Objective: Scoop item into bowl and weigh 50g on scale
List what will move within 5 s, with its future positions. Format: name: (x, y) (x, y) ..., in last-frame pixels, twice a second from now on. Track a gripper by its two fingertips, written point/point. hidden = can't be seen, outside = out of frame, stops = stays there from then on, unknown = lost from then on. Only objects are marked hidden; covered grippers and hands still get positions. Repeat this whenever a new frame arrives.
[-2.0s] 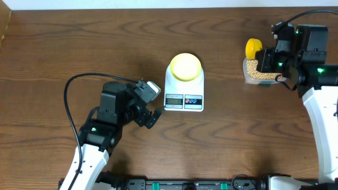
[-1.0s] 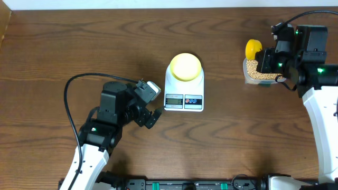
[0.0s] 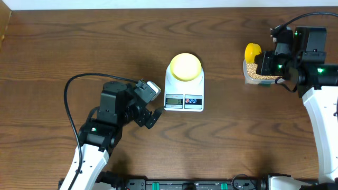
yellow scoop: (255, 54) (250, 56) (256, 29) (266, 38) (276, 46) (283, 59) (283, 60) (277, 60) (274, 65) (271, 68) (269, 69)
robot's right gripper: (256, 58)/(256, 58) (252, 60)/(252, 60) (260, 32)/(260, 32) (266, 32)/(266, 32) (273, 44)/(273, 44) (284, 57)/(284, 57) (284, 56)/(284, 56) (277, 59)/(277, 59) (274, 67)/(274, 67) (266, 70)/(266, 70) (267, 71)/(267, 71)

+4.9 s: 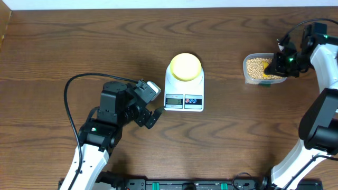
yellow scoop: (268, 69) (270, 68) (272, 67) (274, 66) (267, 62) (257, 57) (236, 55) (212, 53) (195, 55) (194, 58) (192, 59)
robot's right gripper: (266, 71)/(266, 71) (275, 69)/(275, 69) (288, 67)/(288, 67) (285, 69)/(285, 69) (284, 66)/(284, 66) (270, 61)/(270, 61) (246, 55)/(246, 55) (217, 50)/(217, 50) (201, 56)/(201, 56) (202, 58)/(202, 58) (200, 60)/(200, 60)

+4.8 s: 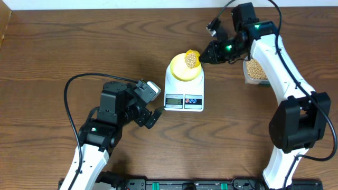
yellow scoop: (193, 59) (191, 59) (188, 59) (186, 54) (185, 49) (249, 44) (275, 59) (273, 66) (269, 66) (270, 64) (273, 61)
robot's right gripper: (200, 59)/(200, 59) (196, 63)/(196, 63) (194, 63)/(194, 63) (194, 59)/(194, 59) (193, 52)/(193, 52) (263, 48)/(263, 48) (276, 64)/(276, 64) (274, 63)/(274, 63) (265, 66)/(265, 66) (276, 64)/(276, 64) (284, 64)/(284, 64)

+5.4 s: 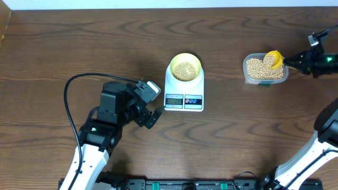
yellow scoop: (274, 60) (266, 54) (237, 47) (207, 47) (195, 54) (190, 62) (189, 65) (190, 62) (189, 59) (188, 55) (187, 53)
robot's right gripper: (284, 61)/(284, 61) (279, 57)/(279, 57) (245, 48)/(245, 48) (215, 47)/(215, 47) (201, 56)/(201, 56) (196, 65)/(196, 65) (193, 66)/(193, 66) (195, 63)/(195, 63) (193, 59)/(193, 59) (193, 56)/(193, 56) (191, 55)/(191, 55)

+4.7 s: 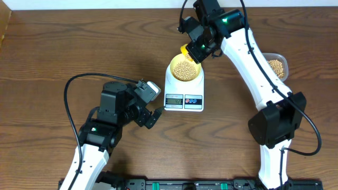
yellow scoop: (188, 53) (186, 53) (190, 49) (250, 42) (276, 57) (268, 70) (267, 67) (264, 66) (261, 69) (263, 66) (267, 62)
robot's right gripper: (192, 54)/(192, 54) (191, 55)/(191, 55) (197, 49)/(197, 49) (255, 43)/(255, 43) (279, 57)/(279, 57) (271, 68)/(271, 68) (269, 66)/(269, 66) (266, 65)/(266, 65) (259, 72)/(259, 72) (269, 70)/(269, 70) (279, 67)/(279, 67)

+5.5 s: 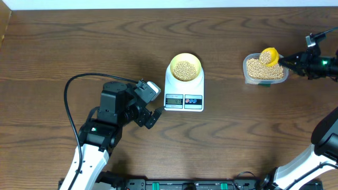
yellow scoop: (270, 57) (251, 53) (220, 49) (203, 53) (189, 57) (188, 58) (188, 58) (192, 55) (203, 45) (225, 38) (249, 41)
robot's right gripper: (279, 61)/(279, 61) (260, 56)/(260, 56) (228, 51)/(228, 51) (203, 56)/(203, 56) (196, 56)/(196, 56) (193, 60)/(193, 60) (194, 60)/(194, 60) (197, 58)/(197, 58) (213, 47)/(213, 47) (232, 37)/(232, 37) (272, 60)/(272, 60)

